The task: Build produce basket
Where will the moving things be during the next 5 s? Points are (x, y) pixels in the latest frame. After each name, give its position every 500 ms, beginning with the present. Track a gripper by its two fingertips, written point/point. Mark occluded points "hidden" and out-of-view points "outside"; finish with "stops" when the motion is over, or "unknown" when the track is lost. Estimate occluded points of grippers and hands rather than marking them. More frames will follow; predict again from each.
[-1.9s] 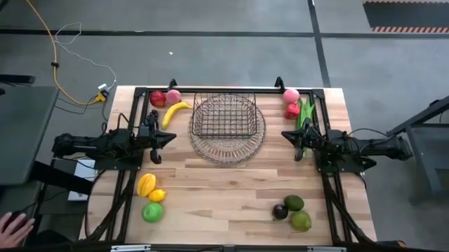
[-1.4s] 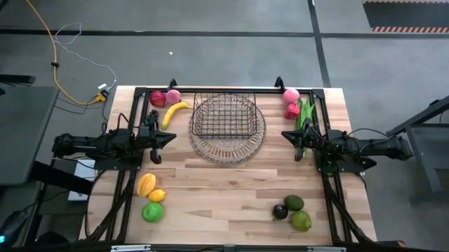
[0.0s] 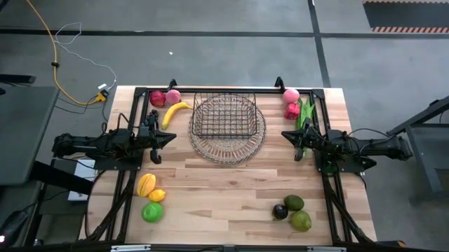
robot's left gripper: (176, 136)/(176, 136) (176, 136)/(176, 136) (176, 136)/(176, 136) (176, 136)/(176, 136) (176, 136)/(176, 136) (176, 136)/(176, 136) (174, 128)/(174, 128) (166, 110)/(175, 117) (162, 114)/(172, 120) stops

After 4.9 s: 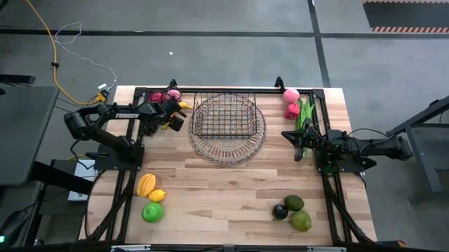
yellow banana: (173, 113) (173, 113) (175, 93) (185, 117) (190, 132) (189, 137) (191, 137) (194, 136) (195, 135) (205, 139) (220, 144)
robot's left gripper: (162, 115)/(172, 119) (165, 117)/(168, 119) (166, 101)/(169, 102) (189, 110)/(191, 114) (191, 133)/(192, 137) (191, 132)/(192, 137) (194, 132)/(195, 137) (197, 132)/(197, 137) (197, 133)/(198, 137) (205, 138)/(205, 143) (220, 141)/(220, 146)
robot's right gripper: (281, 133)/(281, 132) (281, 133)/(281, 132) (281, 133)/(281, 132) (281, 133)/(281, 132) (281, 133)/(281, 132) (282, 131)/(282, 131) (279, 139)/(279, 138) (249, 142)/(249, 141) (234, 142)/(234, 141) (234, 141)/(234, 140) (233, 148)/(234, 139)

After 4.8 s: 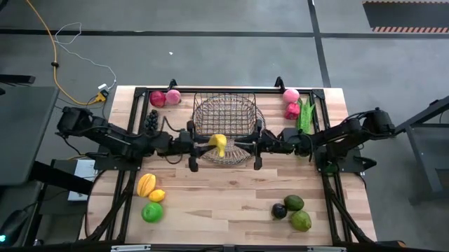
yellow banana: (218, 143) (224, 144) (224, 145) (224, 146) (230, 145) (240, 143) (247, 141) (243, 128) (230, 114) (222, 113) (222, 115)
robot's left gripper: (216, 141)/(217, 145) (220, 142)/(221, 146) (220, 142)/(221, 147) (220, 143)/(221, 147) (215, 136)/(217, 145) (193, 131)/(193, 144) (184, 128)/(185, 140) stops
robot's right gripper: (234, 144)/(234, 141) (222, 151)/(225, 135) (216, 153)/(218, 136) (217, 145)/(218, 140) (220, 143)/(222, 136) (233, 141)/(235, 135) (242, 137)/(243, 131) (242, 130)/(243, 125) (225, 107)/(228, 102) (220, 111)/(221, 106) (220, 112)/(221, 107)

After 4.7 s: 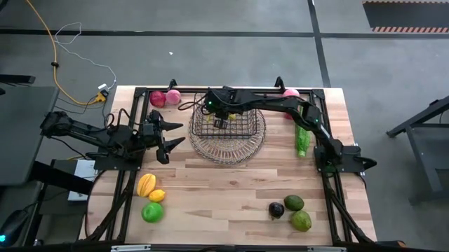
robot's right gripper: (220, 112)/(221, 107) (220, 113)/(222, 105) (226, 114)/(228, 104) (239, 121)/(244, 110) (246, 131)/(249, 121) (246, 131)/(249, 120) (248, 124)/(253, 114) (274, 108)/(284, 105) (283, 118)/(293, 117) stops

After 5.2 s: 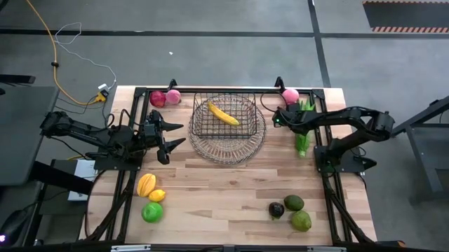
red dragon fruit: (292, 111) (292, 111) (292, 111) (291, 110) (286, 106) (266, 111) (247, 126) (245, 137) (242, 126) (239, 108) (243, 109)
robot's left gripper: (184, 126)/(186, 138) (184, 126)/(186, 138) (184, 126)/(186, 138) (184, 126)/(186, 138) (184, 126)/(186, 138) (184, 126)/(186, 137) (186, 135)/(186, 148) (190, 133)/(191, 146) stops
robot's right gripper: (287, 117)/(294, 117) (289, 117)/(293, 117) (290, 117)/(293, 116) (291, 117)/(291, 117) (286, 116)/(286, 116) (268, 111)/(268, 111) (253, 139)/(254, 139) (253, 142)/(254, 141) (251, 132)/(251, 132) (247, 110)/(247, 110) (251, 112)/(251, 112)

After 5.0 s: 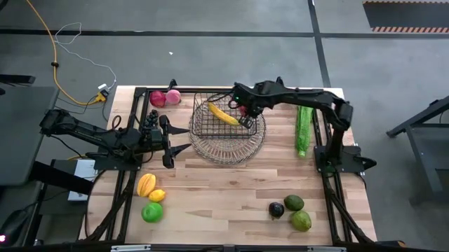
red dragon fruit: (243, 109) (242, 110) (243, 107) (243, 107) (242, 108) (242, 108) (240, 121) stops
robot's right gripper: (251, 112)/(251, 112) (249, 114)/(249, 114) (248, 111)/(248, 111) (248, 113)/(248, 113) (246, 111)/(246, 111) (247, 112)/(247, 112) (245, 113)/(249, 108) (242, 122)/(245, 115) (245, 135)/(246, 127) stops

